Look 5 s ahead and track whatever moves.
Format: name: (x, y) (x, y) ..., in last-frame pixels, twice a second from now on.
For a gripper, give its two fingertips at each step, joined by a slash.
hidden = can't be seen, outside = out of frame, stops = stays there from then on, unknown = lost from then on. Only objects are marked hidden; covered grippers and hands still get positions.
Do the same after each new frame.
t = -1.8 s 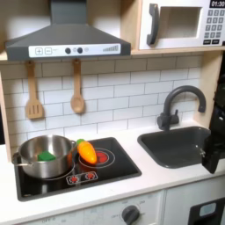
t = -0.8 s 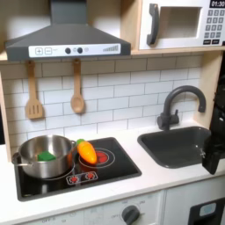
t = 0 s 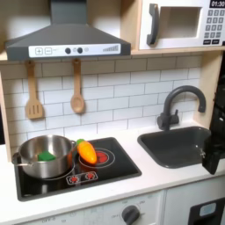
gripper: (208, 169)/outside (208, 169)/outside (205, 169)/outside (200, 169)/(220, 163) (191, 163)/(210, 156) (187, 157)/(206, 150) (175, 144)/(195, 137) (167, 131)/(186, 125) (157, 124)/(176, 119) (153, 124)/(173, 119) (158, 122)/(169, 119)

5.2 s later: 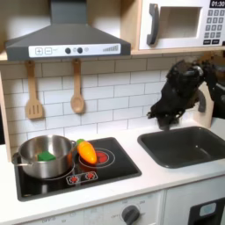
gripper: (159, 120)/(164, 119) (158, 117)/(158, 117) (156, 111)/(156, 111) (154, 105)/(154, 105) (145, 102)/(145, 102) (134, 106)/(134, 106) (121, 112)/(121, 112) (108, 115)/(108, 115) (103, 108)/(103, 108) (101, 107)/(104, 106) (95, 110)/(111, 103)

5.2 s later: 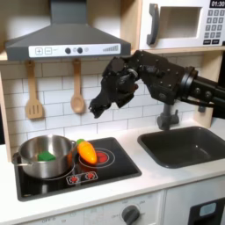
gripper: (93, 111)/(112, 102) (98, 114)/(114, 107) (105, 110)/(107, 108) (92, 104)/(92, 104) (85, 95)/(85, 95) (83, 84)/(83, 84) (83, 74)/(83, 74) (76, 66)/(76, 66) (76, 60)/(76, 60) (82, 57)/(82, 57) (80, 49)/(80, 49)

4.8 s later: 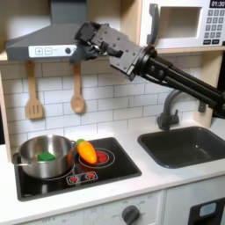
gripper: (82, 52)/(82, 52) (79, 48)/(79, 48) (79, 47)/(79, 47) (80, 44)/(80, 44) (78, 43)/(78, 43) (74, 45)/(74, 45) (73, 45)/(73, 45) (75, 47)/(75, 47) (77, 49)/(77, 49) (78, 49)/(78, 49) (82, 49)/(82, 49)

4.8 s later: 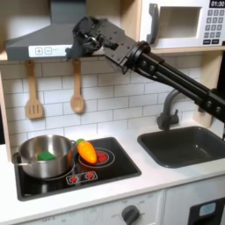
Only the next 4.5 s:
gripper: (80, 48)/(80, 48) (82, 50)/(82, 50) (86, 58)/(86, 58) (89, 81)/(89, 81) (100, 96)/(100, 96) (106, 109)/(106, 109) (101, 115)/(106, 113) (93, 118)/(114, 110) stops

